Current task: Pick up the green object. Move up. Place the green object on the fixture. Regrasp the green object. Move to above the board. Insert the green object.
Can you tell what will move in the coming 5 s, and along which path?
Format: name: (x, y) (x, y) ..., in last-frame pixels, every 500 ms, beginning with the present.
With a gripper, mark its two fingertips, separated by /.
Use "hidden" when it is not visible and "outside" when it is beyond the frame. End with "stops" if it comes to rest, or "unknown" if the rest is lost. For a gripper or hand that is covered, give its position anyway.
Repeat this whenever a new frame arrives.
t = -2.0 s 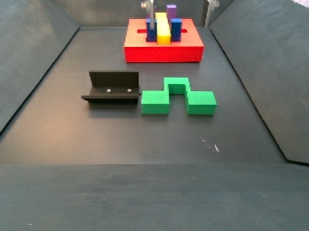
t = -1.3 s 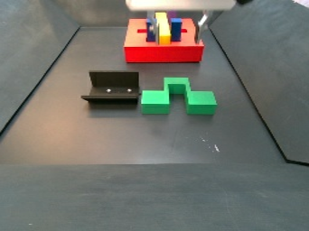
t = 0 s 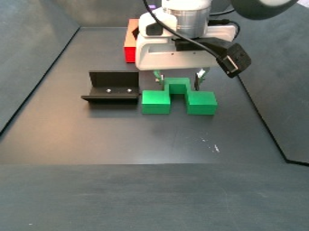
green arch-shaped block: (179, 97) (184, 96) (186, 94) (187, 88) (188, 82) (187, 75) (176, 68) (161, 58) (146, 48) (142, 44) (128, 45)
gripper: (162, 89)/(194, 88) (170, 89)/(185, 88) (171, 86)/(185, 86) (173, 87)/(187, 87) (174, 86)/(188, 86) (175, 70)/(190, 70) (165, 59)/(181, 60) (146, 44)/(164, 47) (136, 33)/(154, 37) (132, 27)/(149, 29) (121, 26)/(138, 29)

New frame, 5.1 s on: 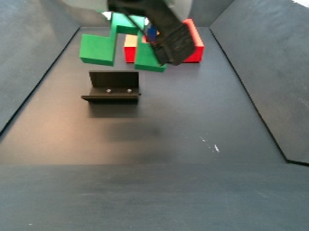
green arch-shaped block: (125, 45) (116, 57) (111, 70) (108, 76) (107, 78) stops
gripper: (118, 26)/(136, 29) (107, 37)/(124, 39) (100, 51)/(116, 52) (101, 58)/(116, 58) (90, 51)/(125, 52) (83, 27)/(122, 30) (85, 26)/(122, 28) (80, 21)/(117, 21) (75, 11)/(110, 13) (74, 18)/(104, 20) (77, 31)/(110, 32)

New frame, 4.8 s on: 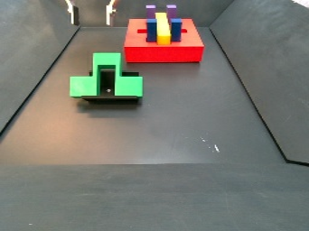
gripper: (75, 24)/(107, 25) (80, 37)/(115, 37) (83, 33)/(119, 35) (85, 34)/(121, 36) (89, 45)/(124, 46) (95, 55)/(129, 53) (89, 59)/(123, 57) (89, 64)/(122, 61) (91, 64)/(125, 61) (98, 67)/(119, 65) (101, 66)/(116, 65)

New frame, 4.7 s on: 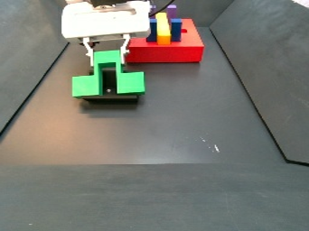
green arch-shaped block: (109, 76) (109, 75) (106, 62) (98, 32) (91, 2) hidden hidden hidden hidden hidden (161, 0)
gripper: (100, 66)/(116, 65) (102, 66)/(117, 65) (100, 64)/(115, 63) (95, 57)/(111, 56) outside outside outside outside outside outside outside

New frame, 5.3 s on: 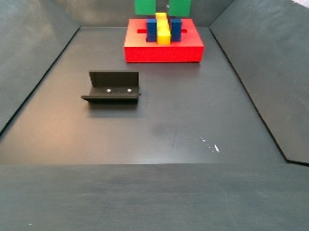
green arch-shaped block: (163, 1) (164, 7) (164, 9) (163, 10) (163, 12) (163, 15) (164, 18) stops
gripper: outside outside outside outside outside/(167, 1) (155, 4)/(167, 4) (156, 6)/(168, 6) (158, 6)/(169, 7) (156, 8)/(167, 9) (155, 9)/(167, 10) (155, 5)/(167, 6)

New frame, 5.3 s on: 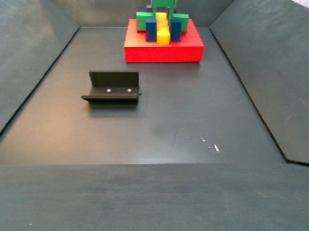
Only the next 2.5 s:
green arch-shaped block: (163, 17) (164, 18) (164, 18) (164, 20) (164, 24) (162, 29)
gripper: (156, 5)/(168, 6) (157, 5)/(169, 6) (157, 6)/(169, 7) (157, 9)/(169, 10) (157, 11)/(169, 12) (155, 21)/(166, 21)

